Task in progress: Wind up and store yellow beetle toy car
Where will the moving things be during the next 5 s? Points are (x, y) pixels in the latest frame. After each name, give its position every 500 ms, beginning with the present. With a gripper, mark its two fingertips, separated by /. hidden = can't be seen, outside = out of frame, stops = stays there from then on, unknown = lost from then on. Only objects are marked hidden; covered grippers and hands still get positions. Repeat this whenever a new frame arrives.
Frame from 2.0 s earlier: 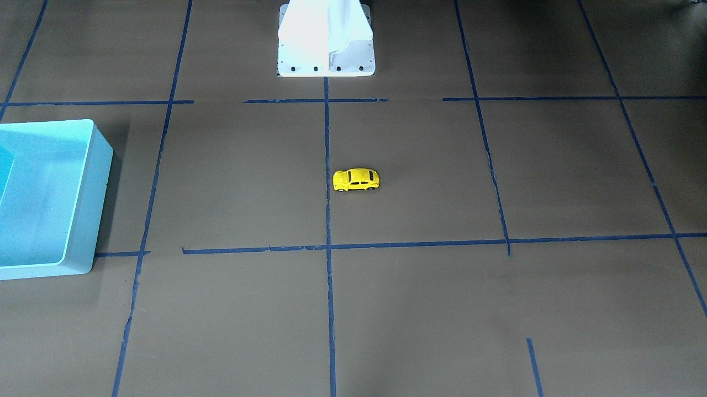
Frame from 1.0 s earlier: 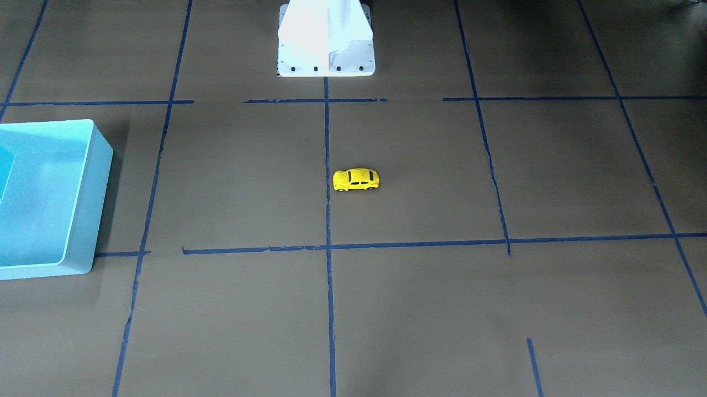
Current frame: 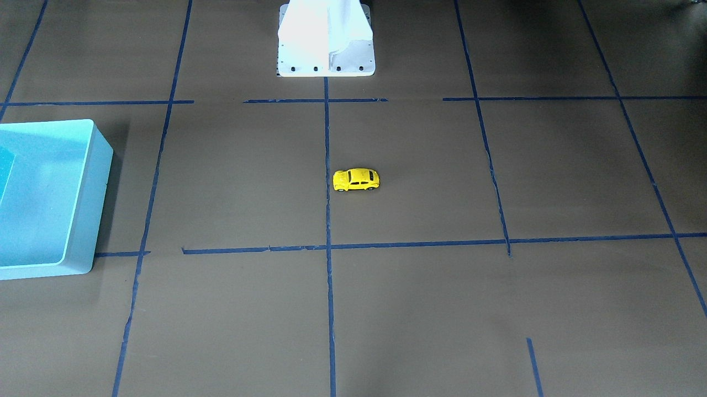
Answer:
robot's left gripper: outside outside/(680, 150) (623, 186)/(581, 158) (536, 184)/(502, 150) (437, 174)/(414, 137) (391, 171)/(377, 134) (360, 180)/(353, 143) (347, 181)/(344, 147) (343, 184)/(341, 151) (343, 191)/(341, 159) (342, 193)/(340, 161)

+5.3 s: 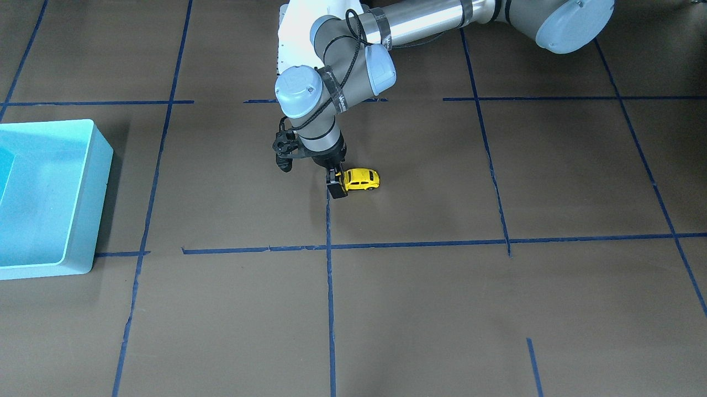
yellow beetle toy car: (356, 180) (356, 180) (352, 179) (341, 175) (330, 171) (318, 166) (309, 160) (310, 162) (315, 163) (333, 161) (349, 160)
robot's left gripper: (343, 194)/(341, 163) (343, 193)/(341, 165) (343, 192)/(341, 171) (340, 191)/(339, 173) (323, 184)/(323, 167) (301, 171)/(300, 154) (293, 169)/(293, 152) (296, 172)/(296, 154) (299, 172)/(298, 155) (315, 170)/(315, 153) (336, 170)/(335, 154)

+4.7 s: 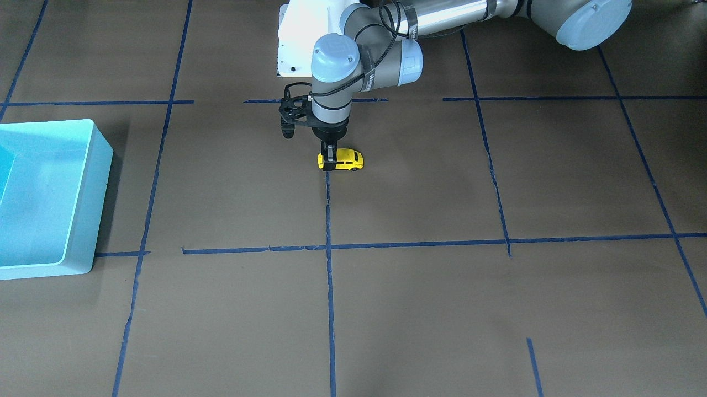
yellow beetle toy car: (341, 160) (357, 161) (343, 162) (313, 163) (228, 168) (136, 174) (130, 175) stops
robot's left gripper: (326, 169)/(325, 153) (343, 171)/(342, 154) (360, 172)/(358, 155) (391, 177)/(385, 148) (416, 182)/(407, 152) (434, 179)/(423, 150) (511, 149)/(491, 121) (632, 144)/(593, 119) outside/(667, 117) outside/(706, 117) outside
robot's right gripper: outside outside outside outside outside outside outside outside outside (65, 128)/(18, 156) (129, 125)/(94, 159)

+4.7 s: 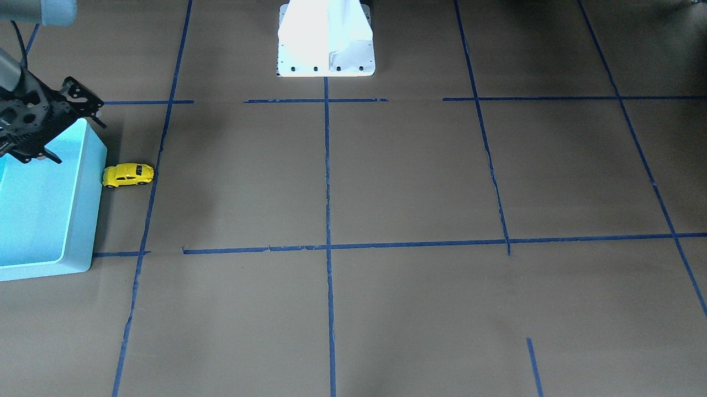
yellow beetle toy car: (128, 175) (128, 175) (128, 175) (128, 175) (128, 175) (128, 175) (128, 175) (128, 175) (129, 174) (125, 166) (90, 159)
robot's right gripper: (102, 126)/(61, 158) (149, 126)/(120, 161) (160, 127)/(148, 163) (150, 132)/(146, 168) (136, 137)/(133, 172) (133, 151)/(131, 186) (130, 151)/(128, 186) (131, 149)/(130, 184) (133, 154)/(133, 179) (137, 155)/(137, 172) (138, 142)/(137, 160)

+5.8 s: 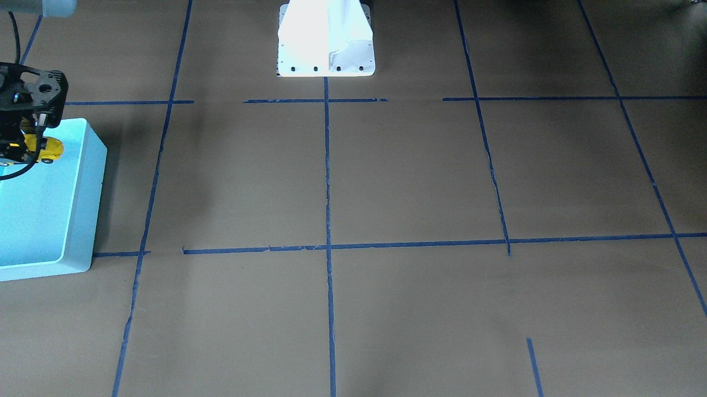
yellow beetle toy car: (35, 149) (26, 171) (17, 192) (29, 195) (42, 198) stops
robot's right gripper: (41, 138)/(36, 159) (18, 157)/(13, 177) (21, 180)/(16, 199) (47, 189)/(42, 207) (54, 187)/(49, 205) (53, 185)/(48, 203) (51, 173)/(40, 210) (8, 155)/outside outside outside outside

